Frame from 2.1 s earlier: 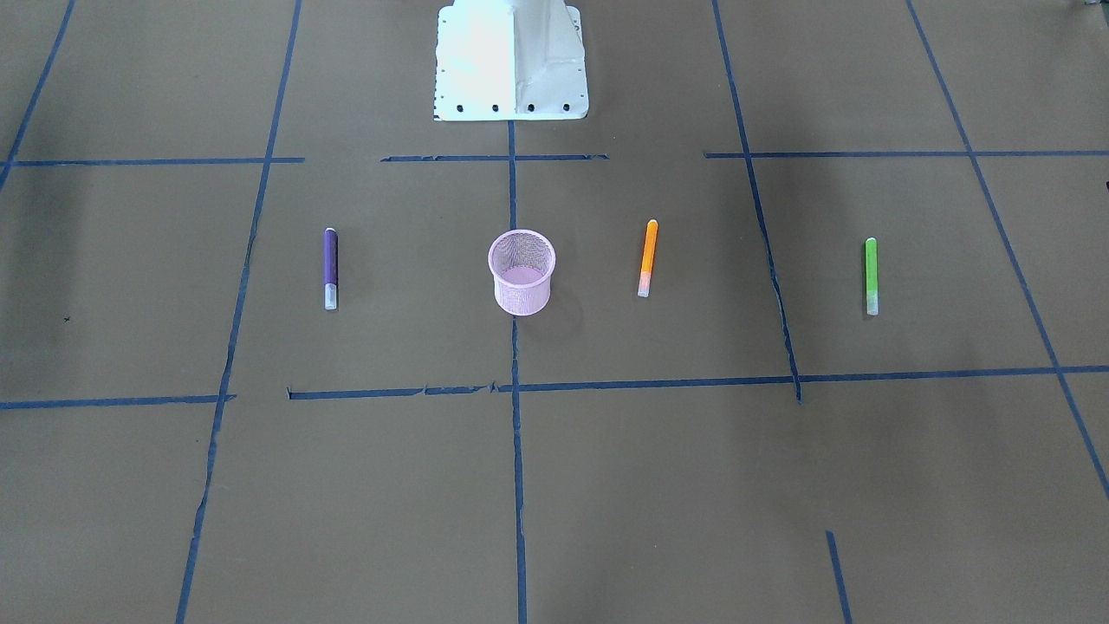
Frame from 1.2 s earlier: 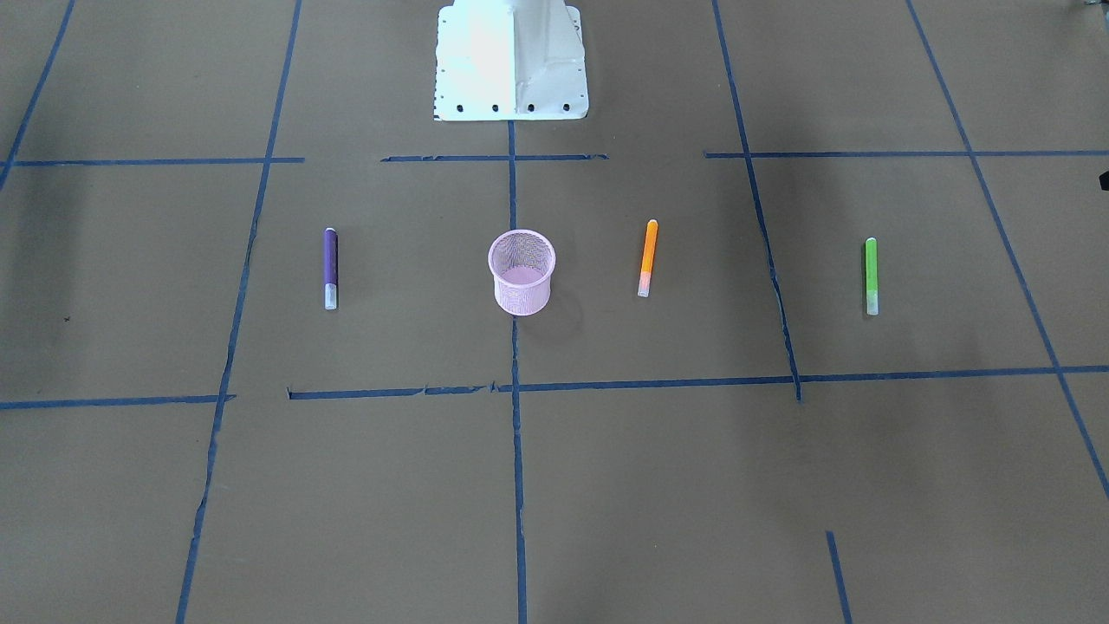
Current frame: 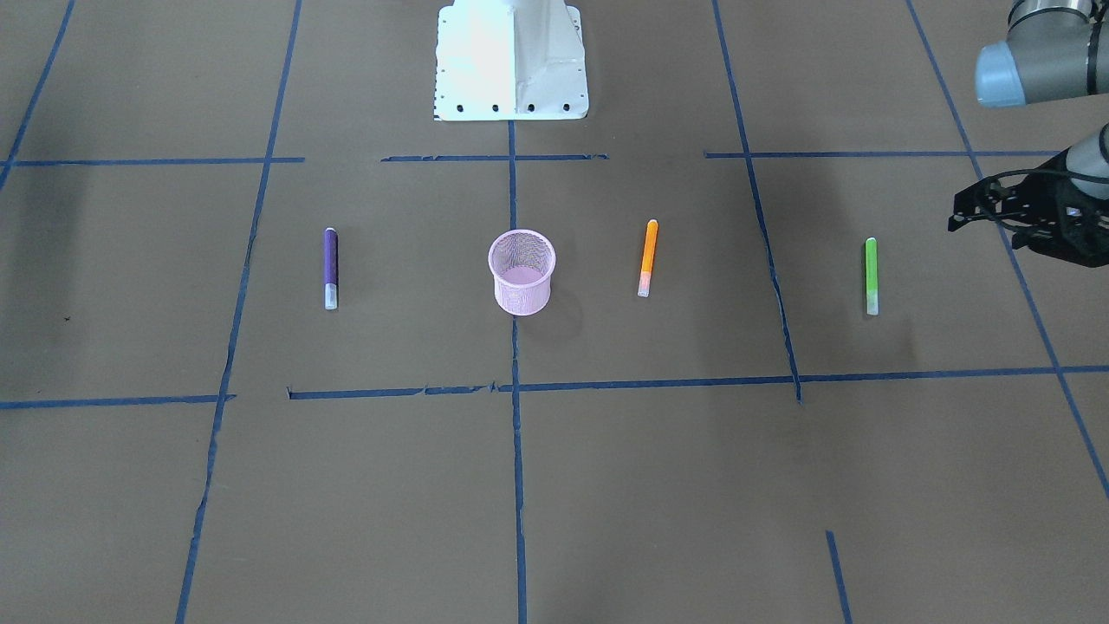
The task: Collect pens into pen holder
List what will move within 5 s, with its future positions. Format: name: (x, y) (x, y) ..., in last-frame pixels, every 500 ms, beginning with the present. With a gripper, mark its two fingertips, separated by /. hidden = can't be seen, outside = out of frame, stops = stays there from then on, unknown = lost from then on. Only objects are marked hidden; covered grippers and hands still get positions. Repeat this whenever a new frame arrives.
green pen: (872, 276) (872, 276) (872, 276) (872, 276) (863, 278) (853, 282) (842, 285) (759, 265) (639, 233) (556, 227) (544, 243)
robot's left gripper: (1011, 242)/(952, 226) (925, 271)/(871, 253) (914, 276)/(865, 261) (905, 287)/(862, 274) (893, 289)/(859, 278) (884, 289)/(862, 282) (863, 291)/(854, 288) (777, 286)/(767, 281) (636, 240)/(625, 235) (547, 243)/(535, 239) (519, 263)/(507, 259)

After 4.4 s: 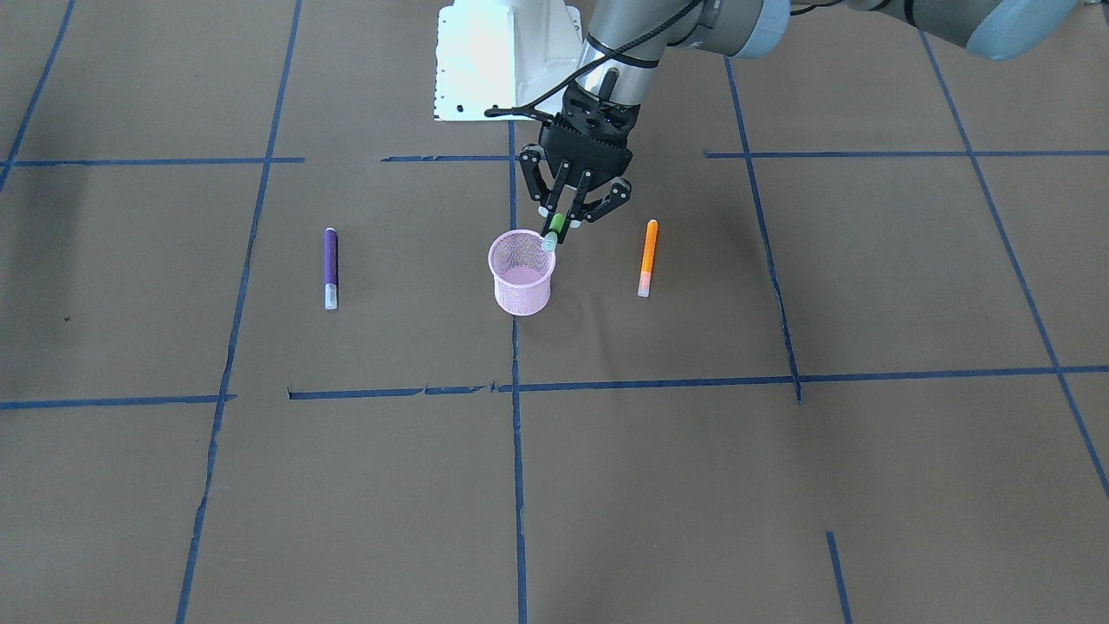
green pen: (558, 224) (546, 240) (535, 257) (525, 270) stops
robot's left gripper: (559, 239)/(547, 234) (519, 263)/(507, 259) (547, 260)/(502, 246) (624, 255)/(558, 231) (766, 282)/(699, 257) (812, 287)/(744, 262) (814, 284)/(745, 259) (815, 282)/(746, 257) (812, 276)/(743, 251) stops
robot's right gripper: outside outside outside outside outside outside outside outside outside outside (106, 310)/(95, 317)

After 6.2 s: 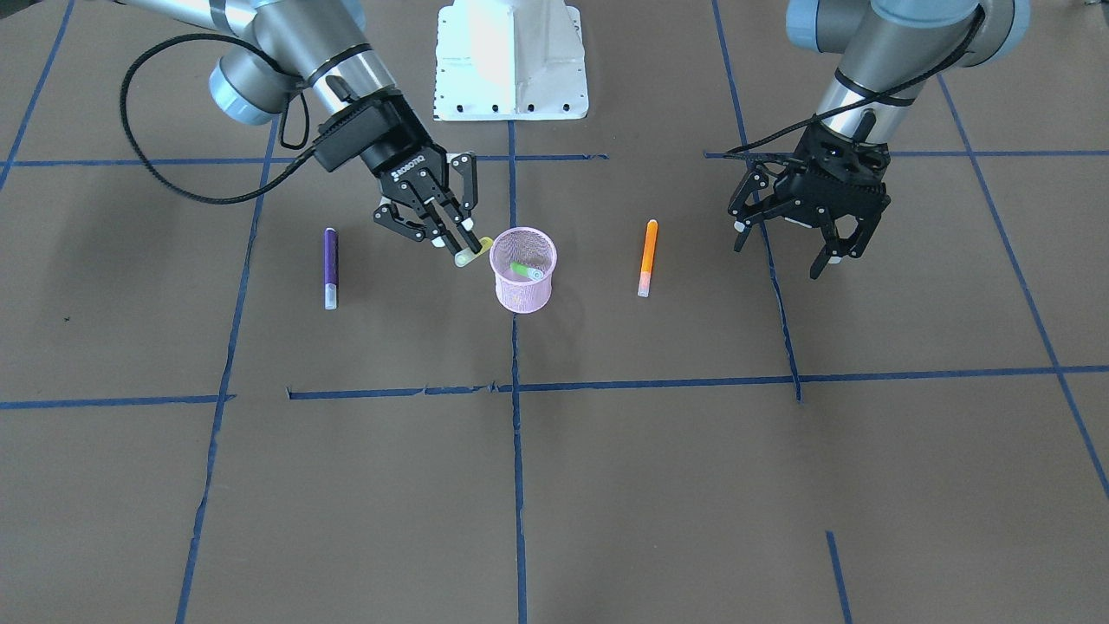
yellow pen: (473, 251) (494, 259) (515, 267) (525, 270) stops
orange pen: (648, 258) (648, 258) (648, 258) (648, 258) (648, 258) (648, 258) (632, 255) (611, 251) (589, 246) (563, 247) (533, 252)
robot's left gripper: (809, 274)/(740, 249) (813, 274)/(743, 249) (809, 273)/(741, 251) (742, 271)/(683, 250) (693, 270)/(638, 253) (677, 272)/(629, 258) (661, 270)/(641, 265) (645, 268)/(635, 265) (611, 253)/(598, 249) (555, 242)/(542, 237) (535, 253)/(522, 248)
robot's right gripper: (476, 255)/(464, 262) (513, 253)/(501, 259) (528, 242)/(485, 262) (527, 229)/(461, 258) (464, 253)/(396, 276) (423, 250)/(354, 273) (422, 248)/(353, 272) (419, 243)/(349, 268) (380, 229)/(311, 255) (353, 225)/(285, 252) (351, 228)/(283, 254)

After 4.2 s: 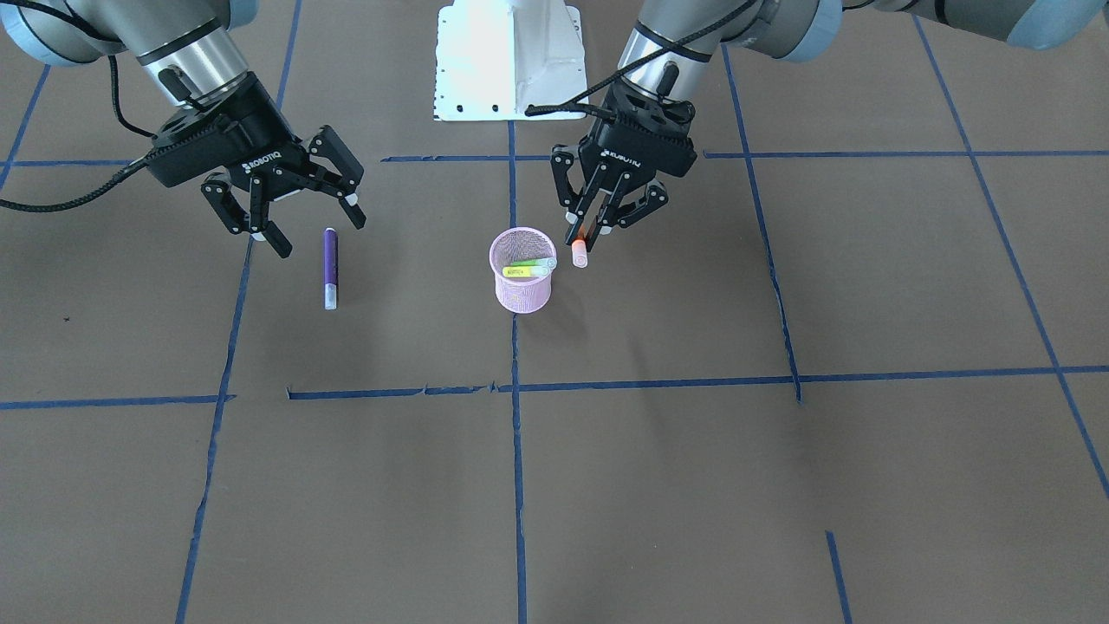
orange pen: (579, 244) (549, 249) (526, 255) (524, 265) stops
robot's left gripper: (586, 247)/(573, 242) (544, 245)/(531, 240) (529, 258)/(517, 253) (543, 260)/(503, 245) (585, 278)/(529, 257) (672, 301)/(613, 280) (687, 299)/(629, 279) (691, 295)/(633, 276) stops
robot's right gripper: (362, 227)/(293, 253) (351, 226)/(284, 253) (350, 230)/(283, 256) (350, 234)/(283, 259) (358, 261)/(293, 279) (367, 261)/(302, 269) (366, 258)/(305, 266) (357, 260)/(317, 266) (356, 261)/(318, 267) (347, 268)/(317, 273) (339, 271)/(323, 274)

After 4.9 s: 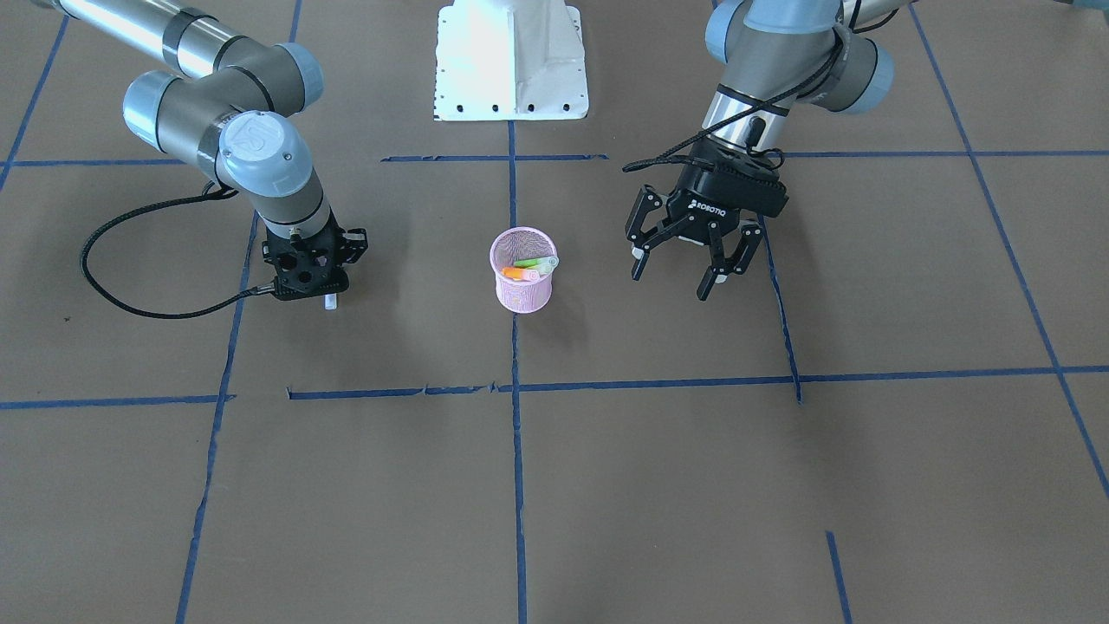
purple pen: (329, 269) (380, 253) (431, 238) (476, 228) (495, 245) (513, 262) (522, 266) stops
robot's left gripper: (698, 296)/(637, 278) (698, 296)/(636, 276) (696, 293)/(634, 273) (697, 293)/(635, 273) (699, 295)/(636, 275) (700, 298)/(637, 278) (727, 302)/(665, 283) (818, 306)/(755, 287) (974, 297)/(904, 277) outside/(1055, 236) outside/(1107, 218)
robot's right gripper: (342, 271)/(321, 274) (344, 271)/(333, 273) (403, 244)/(391, 247) (491, 225)/(478, 229) (504, 243)/(492, 246) (509, 248)/(492, 252) (526, 223)/(463, 242) (432, 258)/(370, 275) (238, 299)/(170, 316) outside outside

